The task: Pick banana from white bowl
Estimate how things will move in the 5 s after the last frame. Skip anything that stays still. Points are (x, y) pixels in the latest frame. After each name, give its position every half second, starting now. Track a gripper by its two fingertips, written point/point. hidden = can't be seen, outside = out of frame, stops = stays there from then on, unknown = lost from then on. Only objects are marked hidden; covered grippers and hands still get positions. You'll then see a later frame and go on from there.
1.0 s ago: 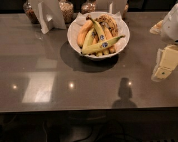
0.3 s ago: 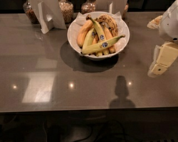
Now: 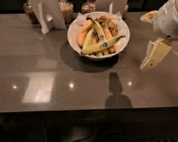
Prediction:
robot gripper: (141, 19)/(142, 69) (129, 11)/(131, 60) (119, 13)/(122, 53) (111, 20)/(114, 49) (103, 27)/(106, 44) (101, 31)/(105, 49) (100, 35)/(103, 52) (99, 38)/(102, 51) (98, 41)/(100, 51) (98, 42)/(101, 52) (98, 43)/(101, 52)

